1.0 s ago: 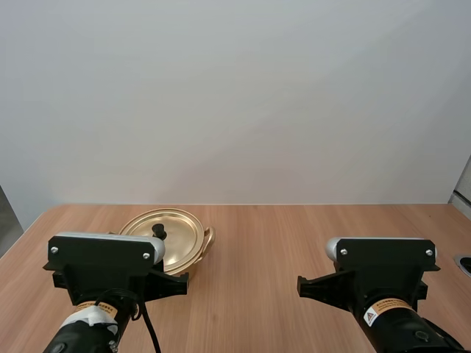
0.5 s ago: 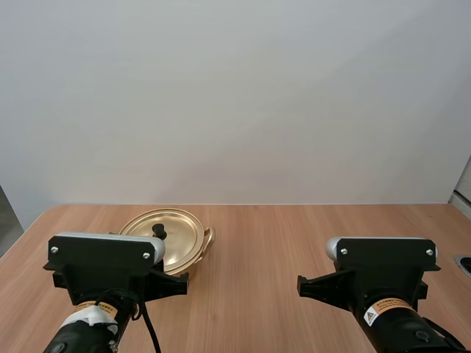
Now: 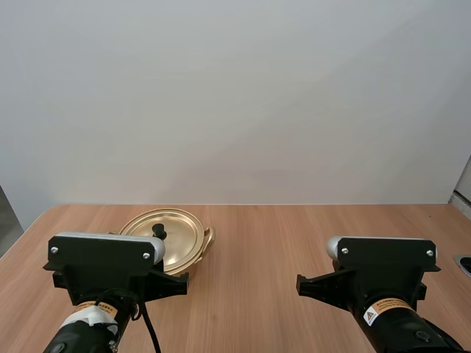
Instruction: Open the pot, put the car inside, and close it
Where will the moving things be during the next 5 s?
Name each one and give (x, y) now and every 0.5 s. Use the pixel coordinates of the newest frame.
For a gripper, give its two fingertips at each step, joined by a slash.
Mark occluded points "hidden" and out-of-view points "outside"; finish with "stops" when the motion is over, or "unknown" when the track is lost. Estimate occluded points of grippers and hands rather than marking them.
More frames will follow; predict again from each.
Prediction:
robot's left gripper: (127, 246)/(160, 248) (127, 246)/(160, 248) (144, 248)/(144, 248) (144, 250)/(144, 250) (139, 251)/(139, 251) (137, 247)/(137, 247) stops

